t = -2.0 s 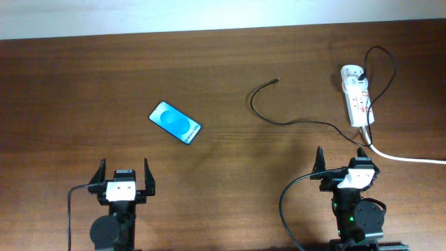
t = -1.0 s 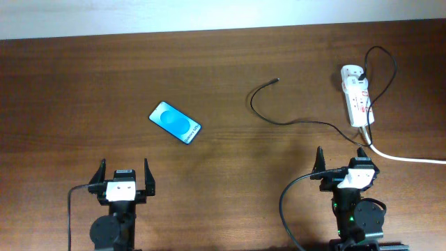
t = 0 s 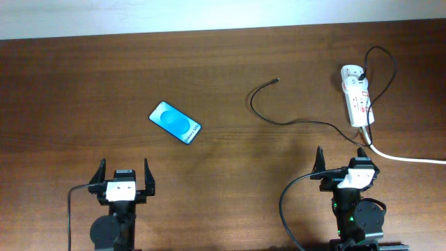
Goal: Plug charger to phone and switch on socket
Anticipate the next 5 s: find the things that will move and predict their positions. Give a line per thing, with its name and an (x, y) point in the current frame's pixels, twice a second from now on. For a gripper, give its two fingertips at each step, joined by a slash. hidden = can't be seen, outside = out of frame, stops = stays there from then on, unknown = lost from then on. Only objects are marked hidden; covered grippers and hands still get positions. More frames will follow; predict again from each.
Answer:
robot's left gripper: (104, 163)/(143, 160) (104, 163)/(143, 160) (104, 162)/(143, 160) (109, 166)/(146, 162) (104, 170)/(143, 167) (105, 161)/(143, 157) (106, 160)/(144, 157) (112, 142)/(149, 141) (121, 126)/(156, 127) (113, 116)/(147, 103) (146, 107)/(175, 88)

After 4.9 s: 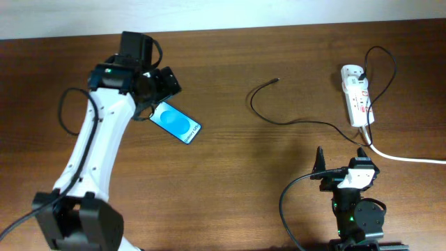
blue-screen smartphone: (175, 123) (175, 123) (175, 123) (174, 124) (174, 124) (176, 128) (178, 131) (178, 132) (183, 125) (184, 115) (186, 114)
robot's left gripper: (142, 106)/(171, 87) (156, 122)/(179, 98) (166, 132)/(184, 108) (168, 138)/(186, 114) (169, 134)/(182, 116) (170, 135)/(186, 119) (174, 137)/(191, 122) (173, 142)/(192, 127) (177, 134)/(197, 119) (177, 122)/(197, 106) (179, 121)/(199, 105)
robot's right gripper: (320, 148)/(358, 149) (320, 148)/(358, 149) (320, 148)/(358, 149) (320, 148)/(358, 149) (320, 148)/(358, 149) (320, 148)/(358, 149) (320, 148)/(358, 149) (320, 148)/(358, 149) (320, 148)/(358, 149) (283, 169)/(293, 164) (291, 161)/(299, 169)

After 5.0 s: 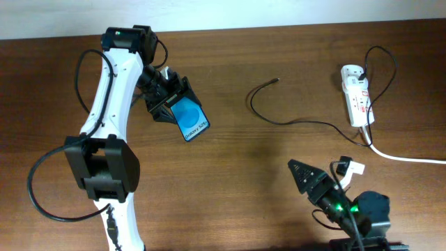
blue-screen smartphone: (186, 114) (197, 112) (201, 109) (202, 108) (203, 108) (205, 108) (218, 110) (243, 120) (261, 137) (254, 134) (236, 139)
robot's left gripper: (179, 121)/(199, 105) (189, 119)/(207, 100) (194, 116)/(211, 97) (196, 116)/(213, 97) (196, 118)/(213, 99) (195, 115)/(212, 96) (175, 18)/(199, 1) (129, 16)/(164, 2) (81, 78)/(114, 58) (183, 143)/(201, 117) (181, 150)/(203, 128)
robot's right gripper: (291, 161)/(299, 169) (251, 156)/(275, 167) (228, 141)/(254, 149) (193, 121)/(221, 124) (192, 109)/(206, 110) (203, 109)/(204, 109) (237, 114)/(237, 114) (260, 118)/(260, 118) (265, 139)/(266, 139) (253, 132)/(253, 132) (236, 138)/(237, 138)

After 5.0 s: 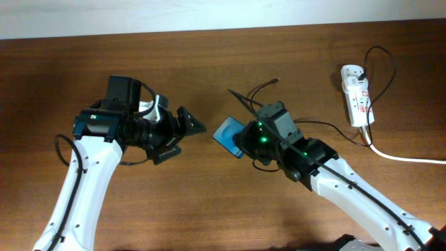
blue-screen smartphone: (236, 139) (227, 134) (214, 127) (208, 123) (208, 121) (207, 121) (194, 121) (183, 122) (184, 124) (201, 135) (213, 138)
robot's left gripper: (181, 150)/(203, 128) (192, 136)/(212, 113) (200, 138)/(208, 112) (198, 123)/(201, 108) (203, 117)/(204, 113) (203, 118)/(204, 115) (190, 112)/(191, 110) (180, 117)/(181, 116) (181, 119)/(181, 118) (199, 130)/(200, 129) (221, 136)/(221, 135)
robot's right gripper: (236, 138)/(237, 138) (228, 125)/(228, 126) (207, 125)/(207, 125) (206, 123)/(206, 124) (206, 119)/(206, 120) (207, 119)/(207, 124) (207, 121)/(210, 135) (249, 165)/(266, 182) (252, 169)/(273, 189) (253, 168)/(275, 189) (253, 167)/(277, 191)

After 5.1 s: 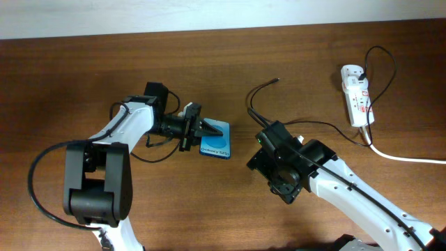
blue-screen smartphone: (215, 139) (215, 139) (215, 139) (215, 139) (215, 140) (215, 138) (217, 119) (219, 90) (226, 75) (229, 72) (229, 71)
black charger cable: (326, 120) (326, 120) (326, 120) (326, 120) (326, 120) (336, 121) (325, 129) (324, 139) (310, 132) (307, 127) (305, 125)
robot's left gripper: (221, 136)/(222, 135) (221, 136)/(222, 135) (221, 136)/(222, 135) (221, 136)/(222, 135) (221, 137)/(221, 136) (221, 138)/(221, 137) (224, 115)/(224, 114) (225, 84)/(225, 84) (234, 62)/(234, 62) (235, 67)/(235, 67) (234, 63)/(234, 63)
robot's right gripper: (254, 168)/(278, 191) (257, 172)/(283, 196) (252, 159)/(273, 174) (267, 90)/(288, 107) (257, 75)/(268, 88) (271, 86)/(271, 86) (277, 132)/(277, 131) (258, 163)/(258, 162) (235, 155)/(235, 155) (232, 144)/(232, 144) (226, 138)/(226, 138)

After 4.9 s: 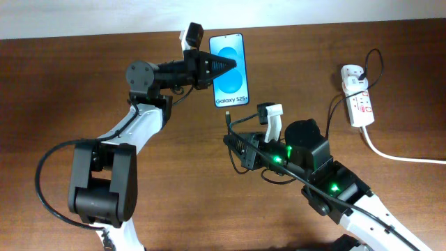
blue-screen smartphone: (229, 70) (227, 71) (227, 71) (228, 70) (228, 72) (227, 73) (229, 81) (230, 81) (233, 84) stops
robot's left gripper: (234, 63)/(234, 63) (232, 64)/(232, 64) (233, 65)/(233, 64) (234, 64)/(234, 64) (234, 65)/(234, 65) (234, 67)/(234, 66) (237, 77)/(236, 77) (236, 75)/(236, 74) (239, 78)/(239, 78) stops
robot's right gripper: (226, 138)/(226, 138) (229, 135)/(229, 135) (230, 133)/(230, 133) (230, 133)/(230, 133) (223, 132)/(223, 132) (225, 133)/(226, 133) (230, 125)/(237, 124) (229, 140)/(246, 136) (225, 126)/(229, 125) (224, 135)/(227, 134) (215, 128)/(236, 124)

